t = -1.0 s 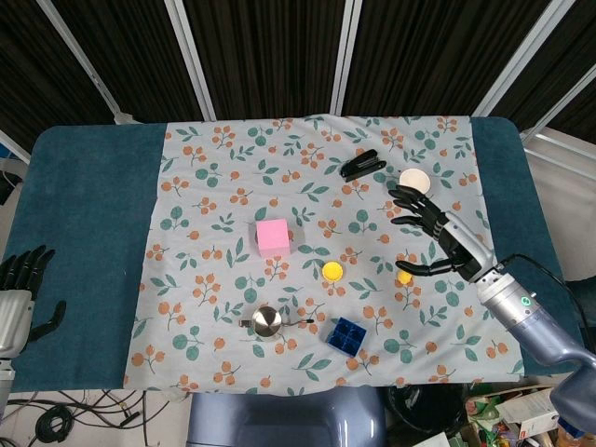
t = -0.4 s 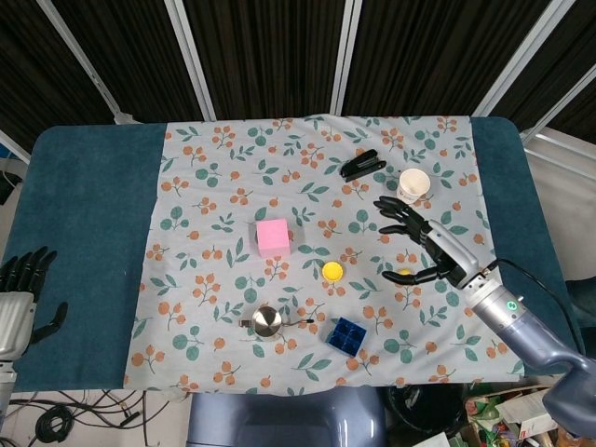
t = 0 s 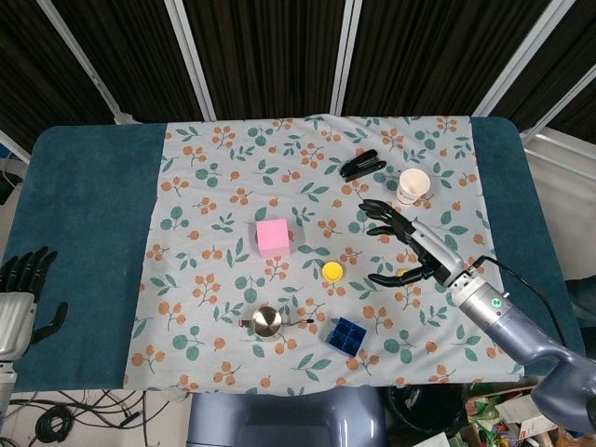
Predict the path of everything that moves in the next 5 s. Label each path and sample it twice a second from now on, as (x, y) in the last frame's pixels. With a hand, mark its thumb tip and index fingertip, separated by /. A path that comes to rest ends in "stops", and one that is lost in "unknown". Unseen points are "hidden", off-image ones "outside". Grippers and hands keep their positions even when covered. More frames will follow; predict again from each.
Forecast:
small yellow toy: (404, 277) (404, 277) (404, 277) (404, 277) (404, 277) (404, 277) (403, 276) (384, 268) (354, 271) (338, 271) (331, 271)
right robot hand: (369, 277)/(367, 233) (376, 278)/(383, 232) (417, 276)/(404, 232) (419, 285)/(413, 251) (410, 287)/(405, 258) (403, 286)/(400, 264) (401, 284)/(399, 266) (382, 276)/(379, 260) (353, 279)/(349, 262) (340, 280)/(335, 262) (334, 279)/(328, 262)

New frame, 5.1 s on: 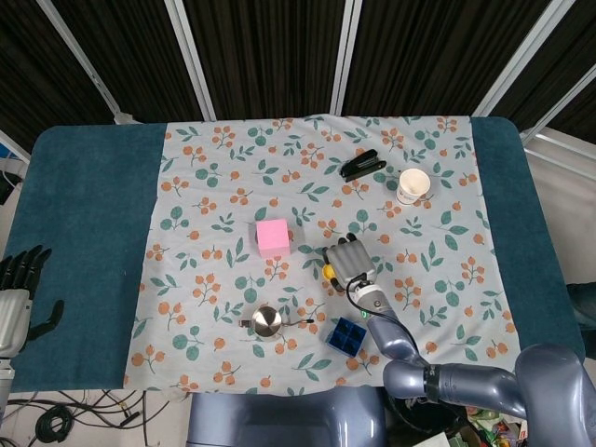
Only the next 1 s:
right robot hand: (332, 279)/(327, 263) (333, 285)/(320, 254) (343, 277)/(330, 241)

